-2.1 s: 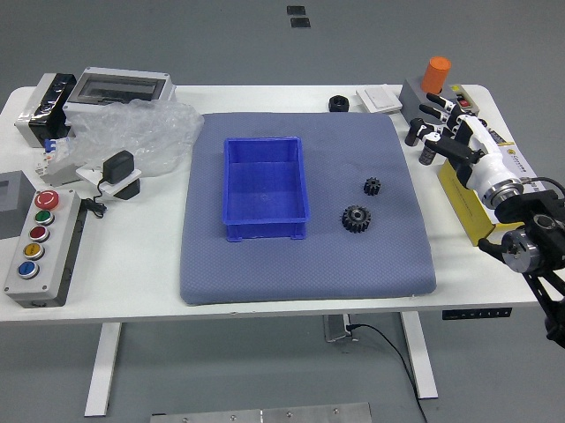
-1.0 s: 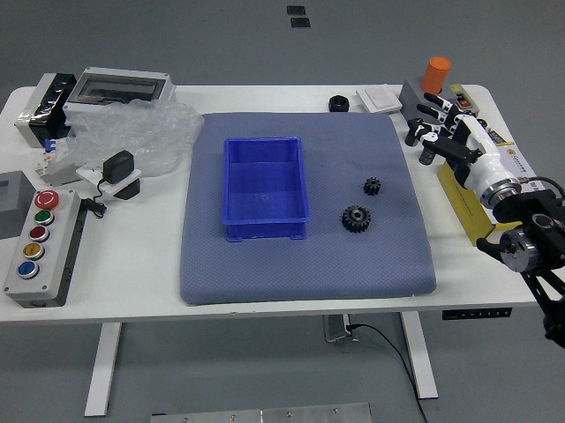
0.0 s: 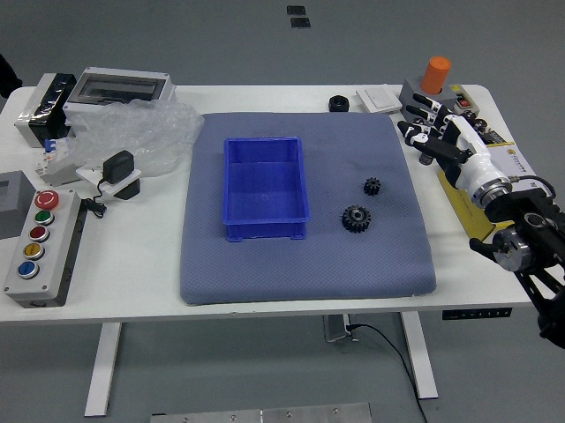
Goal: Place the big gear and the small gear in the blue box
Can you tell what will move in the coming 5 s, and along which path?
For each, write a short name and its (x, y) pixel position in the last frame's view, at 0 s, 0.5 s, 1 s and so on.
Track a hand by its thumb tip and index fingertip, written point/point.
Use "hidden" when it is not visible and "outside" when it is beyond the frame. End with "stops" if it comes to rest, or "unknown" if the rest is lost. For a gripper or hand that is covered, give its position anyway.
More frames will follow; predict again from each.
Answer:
white and black robot hand: (413, 144)/(414, 96) (417, 141)/(417, 93) (424, 138)/(424, 91) (429, 134)/(427, 91) (414, 131)/(416, 97) (384, 143)/(394, 111) (376, 162)/(378, 124) (373, 176)/(367, 136) (378, 188)/(368, 153) (379, 193)/(370, 163) (374, 196)/(365, 167)
human hand on the left: outside outside outside (81, 38)/(75, 44) (139, 34)/(134, 40) (177, 21)/(172, 25) (191, 19)/(187, 22) (192, 17)/(188, 20) (190, 22)/(185, 24) (193, 20)/(189, 23) (195, 21)/(191, 24)
human hand on the right: outside outside outside outside (316, 73)/(329, 92) (329, 118)/(346, 145) (331, 121)/(345, 147) (331, 120)/(345, 146) stops

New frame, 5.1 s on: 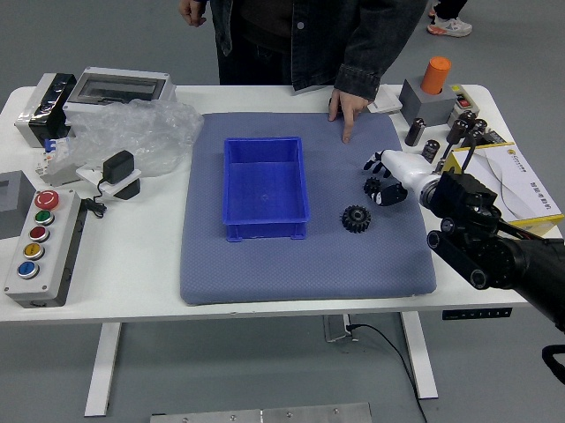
small black gear: (372, 186) (372, 186) (372, 186) (372, 175) (358, 140) (300, 131) (262, 162) (260, 197) (256, 205) stops
white and black robot hand: (373, 197)/(365, 168) (372, 197)/(366, 178) (370, 194)/(366, 181) (371, 183)/(366, 170) (358, 149)/(352, 135) (302, 144)/(295, 124) (266, 175)/(258, 152) (261, 187)/(259, 143) (279, 174)/(284, 127) (327, 181)/(331, 140) (351, 209)/(347, 169)
human hand on the left: (196, 21)/(192, 25) (195, 21)/(191, 25) (196, 21)/(192, 25) (197, 21)/(192, 25) (198, 22)/(193, 26) (192, 11)/(190, 17) outside (197, 18)/(195, 40) (209, 25)/(209, 35) stops
human hand on the right: (331, 120)/(345, 142) (331, 120)/(345, 142) (331, 120)/(345, 142) (331, 120)/(345, 142) (331, 120)/(345, 142) (331, 120)/(345, 142) (331, 120)/(345, 142) (347, 125)/(359, 142) (348, 128)/(367, 143) stops

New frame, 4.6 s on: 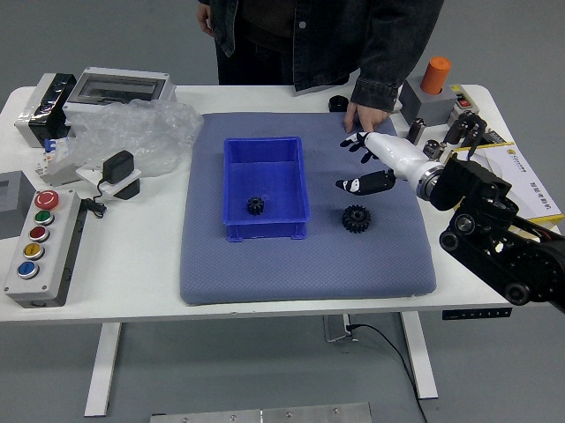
small black gear: (255, 205) (255, 205) (255, 205) (255, 205) (255, 205) (255, 205) (255, 205) (255, 205) (255, 205) (245, 204) (239, 205)
big black gear: (356, 219) (356, 219) (356, 219) (356, 219) (356, 220) (356, 218) (354, 195) (326, 158) (286, 157) (269, 186) (268, 206)
white and black robot hand: (337, 183)/(341, 145) (354, 216)/(349, 175) (351, 227)/(348, 187) (350, 232)/(348, 194) (351, 235)/(350, 202) (351, 232)/(350, 204) (349, 208)/(347, 181) (322, 174)/(320, 143) (283, 174)/(281, 142) (261, 186)/(266, 134) (273, 163)/(291, 100)
human hand on the left: (208, 29)/(213, 36) (207, 29)/(212, 36) (207, 29)/(212, 36) (207, 29)/(212, 36) (207, 29)/(212, 36) (206, 29)/(211, 36) (203, 19)/(207, 26) (172, 10)/(175, 17) outside outside outside
human hand on the right: (347, 131)/(365, 145) (347, 132)/(363, 145) (347, 132)/(363, 145) (347, 132)/(363, 145) (347, 132)/(363, 145) (347, 132)/(363, 145) (347, 132)/(362, 145) (333, 104)/(347, 113) (266, 41)/(268, 49) outside outside

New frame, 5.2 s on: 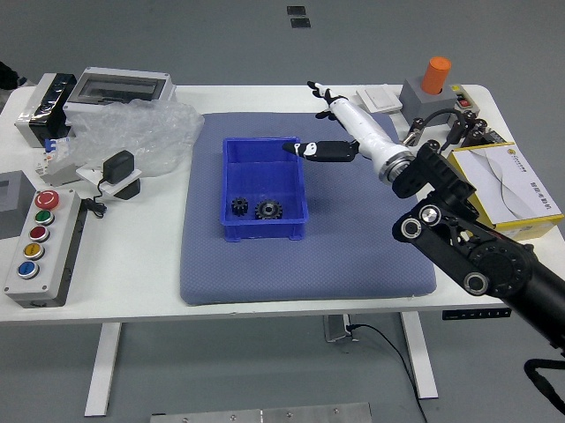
white and black robot hand: (284, 146)/(308, 84) (349, 133)/(360, 106) (427, 82)/(411, 84) (455, 79)/(434, 85) (463, 80)/(444, 85) (466, 79)/(449, 83) (468, 82)/(454, 84) (471, 83)/(459, 85) stops

